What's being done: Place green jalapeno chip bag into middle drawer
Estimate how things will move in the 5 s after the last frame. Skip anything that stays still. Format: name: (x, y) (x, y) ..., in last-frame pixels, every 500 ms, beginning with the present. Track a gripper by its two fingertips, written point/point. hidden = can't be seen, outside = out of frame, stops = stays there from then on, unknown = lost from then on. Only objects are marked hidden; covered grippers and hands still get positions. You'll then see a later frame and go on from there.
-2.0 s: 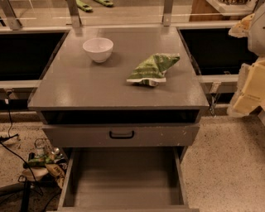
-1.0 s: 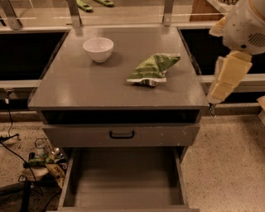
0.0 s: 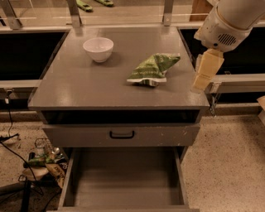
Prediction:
robot gripper: (195, 91)/(198, 70) (181, 84)/(183, 64) (172, 83)/(174, 64) (167, 84)/(169, 65) (166, 81)/(168, 63) (165, 78)/(166, 61) (160, 78)/(162, 60) (160, 81)/(161, 63) (159, 84)/(161, 66) (158, 88)/(159, 72) (157, 84)/(158, 75)

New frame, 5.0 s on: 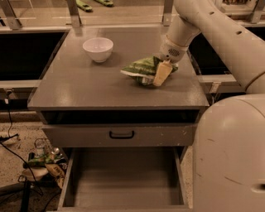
green jalapeno chip bag: (149, 70) (149, 70) (149, 69) (150, 67) (153, 62) (162, 58) (174, 61) (184, 83) (185, 86) (183, 102) (181, 117)
robot gripper: (157, 84)/(158, 75) (157, 82)/(157, 75) (157, 80)/(157, 75) (158, 77)/(158, 73) (161, 71)/(162, 68) (173, 68)/(173, 64) (188, 72)/(188, 67) (201, 92)/(200, 86) (204, 96)/(202, 89) (201, 112)/(199, 104) (198, 128)/(196, 119)

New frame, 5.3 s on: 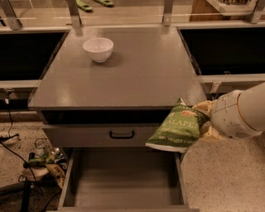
green jalapeno chip bag: (179, 128) (176, 136) (173, 143) (167, 155) (165, 160) (163, 163) (159, 168) (156, 172) (152, 171) (148, 171) (146, 174)
robot gripper: (196, 138)/(195, 129) (194, 146)/(192, 137) (191, 154)/(189, 145) (184, 165)/(182, 157) (181, 170)/(180, 161) (179, 172)/(177, 164) (173, 176)/(172, 168) (169, 178)/(168, 170) (163, 177)/(163, 170) (159, 177)/(159, 170) (157, 178)/(156, 172)

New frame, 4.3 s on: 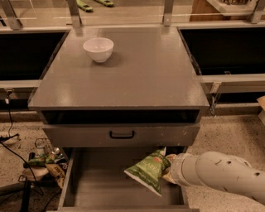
green jalapeno chip bag: (149, 171) (147, 173) (144, 174) (142, 176) (140, 175) (138, 175) (136, 178) (135, 179) (133, 182) (131, 183) (131, 183)
robot gripper: (160, 176)/(160, 169) (157, 178)/(157, 172) (155, 180)/(154, 173) (152, 181)/(152, 175) (149, 181)/(149, 175) (146, 180)/(147, 175) (144, 183)/(144, 178) (142, 184)/(143, 179) (140, 185)/(141, 181) (139, 186)/(139, 182) (139, 187)/(139, 182)

